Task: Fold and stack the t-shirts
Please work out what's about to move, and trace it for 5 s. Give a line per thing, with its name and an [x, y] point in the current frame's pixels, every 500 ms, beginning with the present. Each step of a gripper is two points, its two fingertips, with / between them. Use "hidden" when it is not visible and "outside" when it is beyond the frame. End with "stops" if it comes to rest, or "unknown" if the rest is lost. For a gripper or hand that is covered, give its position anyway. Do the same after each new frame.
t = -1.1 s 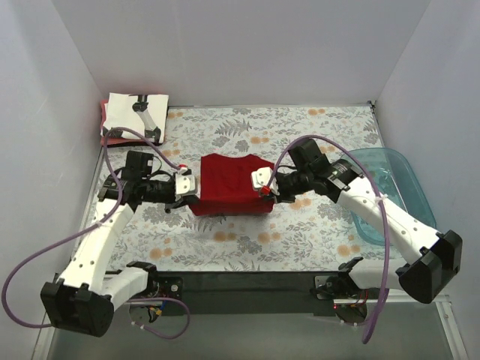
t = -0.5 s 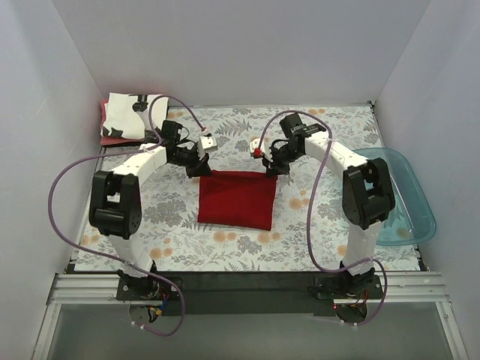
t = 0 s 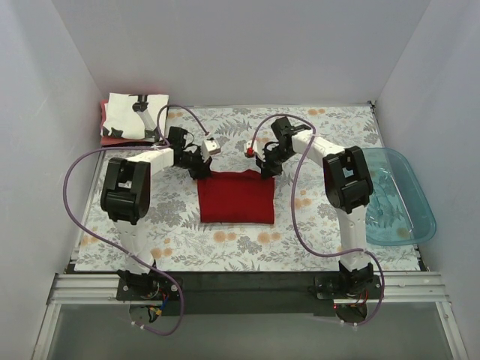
red t-shirt: [236, 197] [230, 189] [231, 190] [231, 191] [232, 190] [235, 186] [233, 187] [233, 187] [233, 186] [233, 185] [230, 182]
robot's left gripper: [211, 175]/[212, 176] [205, 162]/[205, 163] [191, 153]/[199, 159] [221, 173]/[225, 174] [224, 213]/[228, 207] [213, 201]/[215, 194] [176, 166]/[183, 162] [170, 201]/[178, 184] [167, 205]/[175, 185] [179, 208]/[188, 187] [195, 195]/[204, 174]
robot's right gripper: [261, 178]/[261, 178] [255, 166]/[255, 165] [255, 169]/[259, 153] [243, 168]/[249, 162] [238, 211]/[244, 213] [246, 201]/[251, 206] [233, 163]/[239, 156] [207, 209]/[209, 195] [208, 219]/[209, 208] [206, 204]/[206, 204] [199, 196]/[199, 196]

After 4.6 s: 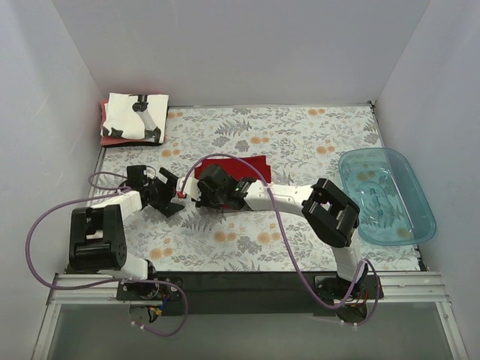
red t-shirt: [233, 184] [229, 181] [224, 177] [217, 171] [193, 134] [171, 117] [168, 108] [165, 100] [159, 90] [142, 102] [138, 110]
robot's left gripper: [183, 206]/[192, 185] [198, 192]/[206, 173] [206, 183]/[208, 178] [201, 155]/[203, 153] [179, 119]/[181, 118] [163, 100]/[165, 100] [161, 85]/[163, 85] [161, 85]/[164, 85] [149, 75]/[151, 75] [134, 87]/[136, 86] [119, 98]/[121, 97]
robot's right gripper: [204, 200]/[204, 200] [195, 193]/[195, 193] [192, 190]/[192, 190] [207, 187]/[216, 165] [232, 183]/[242, 164] [235, 188]/[245, 169] [235, 188]/[246, 170] [235, 189]/[246, 171] [235, 191]/[245, 173] stops

